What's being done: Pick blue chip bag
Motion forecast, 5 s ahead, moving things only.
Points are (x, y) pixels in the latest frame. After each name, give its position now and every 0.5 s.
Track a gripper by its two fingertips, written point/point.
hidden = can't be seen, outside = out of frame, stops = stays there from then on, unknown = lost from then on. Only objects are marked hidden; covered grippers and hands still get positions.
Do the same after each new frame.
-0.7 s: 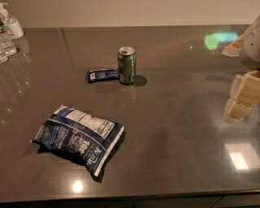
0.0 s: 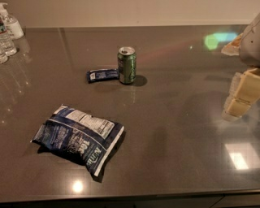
blue chip bag: (78, 138) (78, 138) (78, 138) (78, 138) (78, 138) (78, 138) (78, 138) (78, 138) (78, 138) (80, 131) (86, 114)
robot gripper: (228, 119)/(222, 52) (200, 121)/(193, 57) (172, 123)/(164, 63) (145, 135)/(136, 70) (124, 145)/(115, 78) (108, 152)/(101, 86) (97, 156)/(93, 95) (92, 158)/(89, 103) (87, 160)/(85, 113) (86, 147)/(86, 119) (92, 126)/(93, 104)

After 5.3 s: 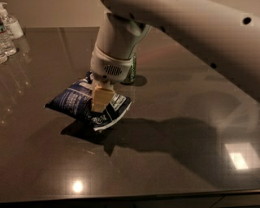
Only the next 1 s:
blue chip bag: (90, 103) (94, 76) (95, 48)
robot gripper: (97, 112)/(97, 94) (104, 84)/(103, 69) (108, 56)/(106, 41)

